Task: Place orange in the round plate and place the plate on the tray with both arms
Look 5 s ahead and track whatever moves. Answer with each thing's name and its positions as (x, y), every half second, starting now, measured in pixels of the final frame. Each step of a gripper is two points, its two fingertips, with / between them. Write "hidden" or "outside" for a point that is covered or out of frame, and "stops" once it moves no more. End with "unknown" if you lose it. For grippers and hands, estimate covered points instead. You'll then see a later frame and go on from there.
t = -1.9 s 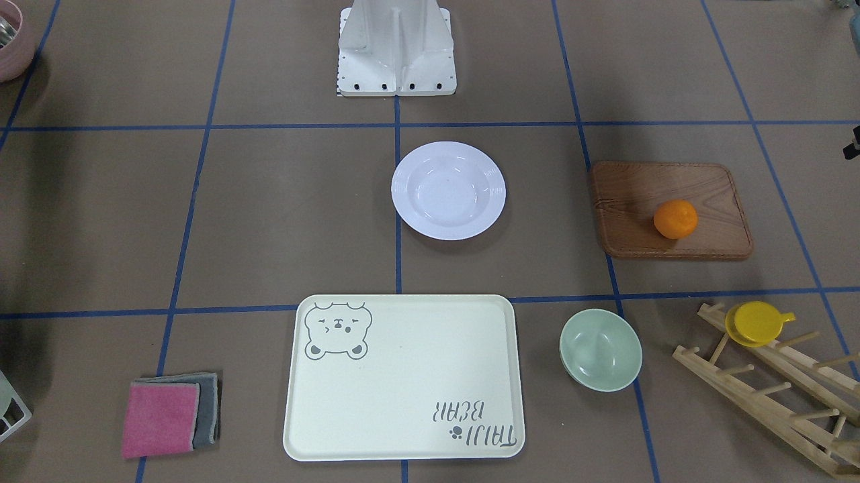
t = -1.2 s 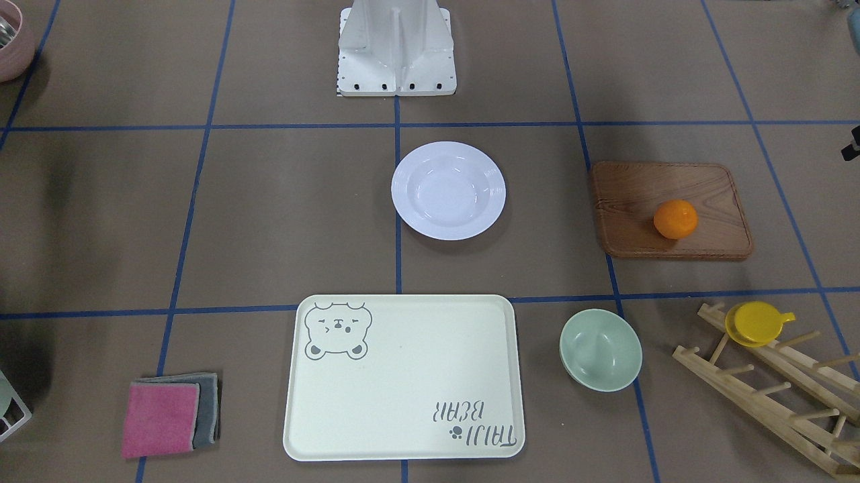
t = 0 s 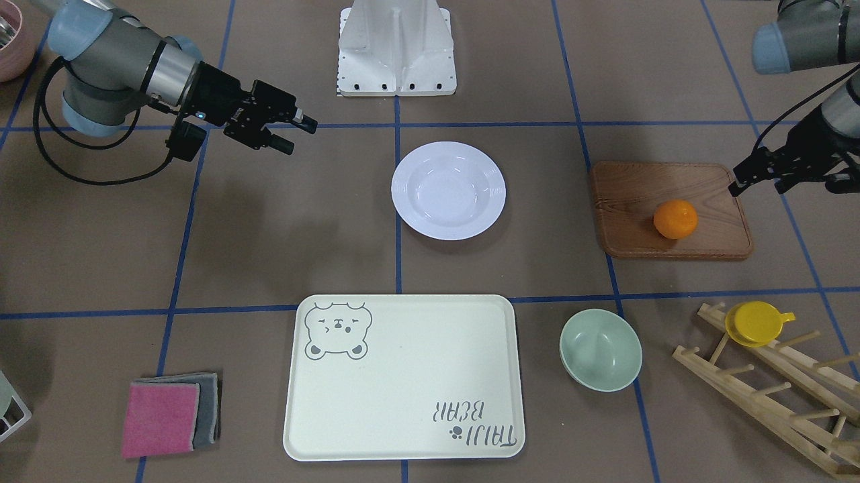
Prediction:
orange: (676, 219) (676, 219) (676, 219) (663, 219) (624, 221) (585, 222) (540, 214) (493, 201) (471, 197) stops
robot's left gripper: (776, 191)/(732, 193) (718, 203)/(676, 208) (708, 217)/(667, 223) (695, 221)/(655, 227) (678, 223)/(646, 227) (617, 225)/(585, 233) (532, 214)/(499, 223) (489, 198)/(457, 207) (492, 195)/(452, 205) (503, 197)/(462, 204) (523, 200)/(481, 207)
robot's right gripper: (315, 128)/(293, 149) (330, 124)/(310, 144) (334, 122)/(314, 143) (340, 121)/(319, 141) (350, 118)/(330, 138) (380, 123)/(360, 143) (381, 146)/(359, 163) (389, 165)/(366, 180) (401, 175)/(377, 189) (413, 180)/(389, 193) (421, 176)/(396, 189)

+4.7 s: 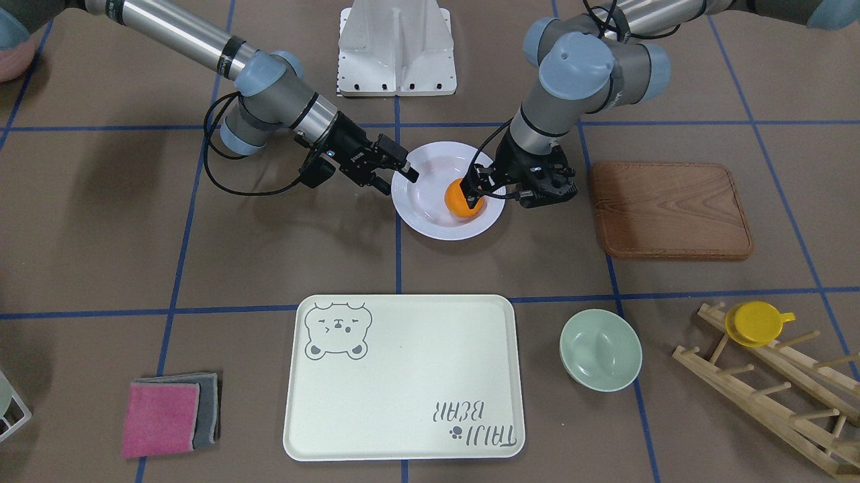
orange: (465, 199) (473, 199) (481, 199) (473, 237) (465, 279) (454, 318) (436, 351) (421, 375) (414, 365) stops
white round plate: (449, 190) (455, 190) (460, 190) (454, 225) (447, 263) (438, 299) (423, 331) (411, 356) stops
robot's left gripper: (514, 198)/(472, 205) (534, 203)/(491, 209) (559, 210)/(516, 215) (620, 215)/(574, 215) (689, 227)/(641, 221) (711, 239)/(662, 233) (717, 245)/(668, 239) (720, 244)/(671, 238) (721, 243)/(672, 237) (745, 242)/(696, 234) (832, 219)/(779, 210)
robot's right gripper: (415, 178)/(390, 191) (424, 175)/(402, 187) (422, 179)/(419, 181) (422, 181)/(421, 181) (417, 208)/(416, 209) (384, 275)/(383, 275) (370, 313)/(369, 313) (377, 315)/(376, 315) (378, 279)/(350, 279) (307, 231)/(261, 242) (187, 260)/(131, 271)

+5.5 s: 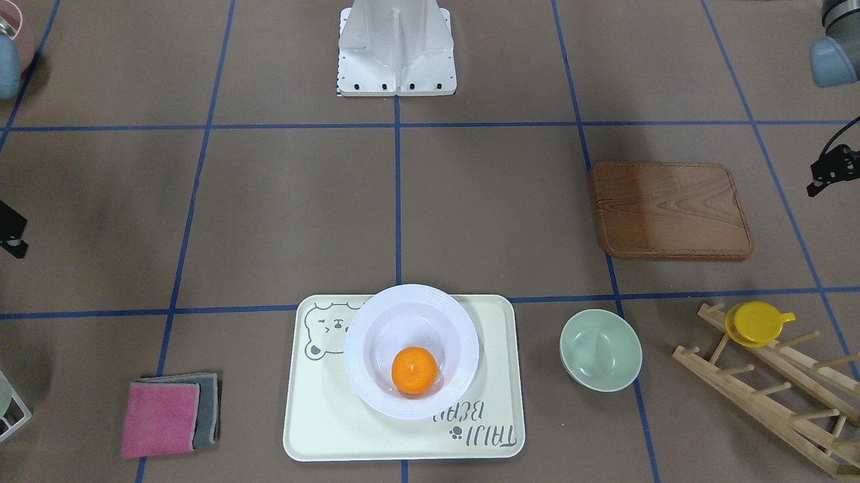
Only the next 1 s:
robot's right gripper: (24, 254)/outside outside outside

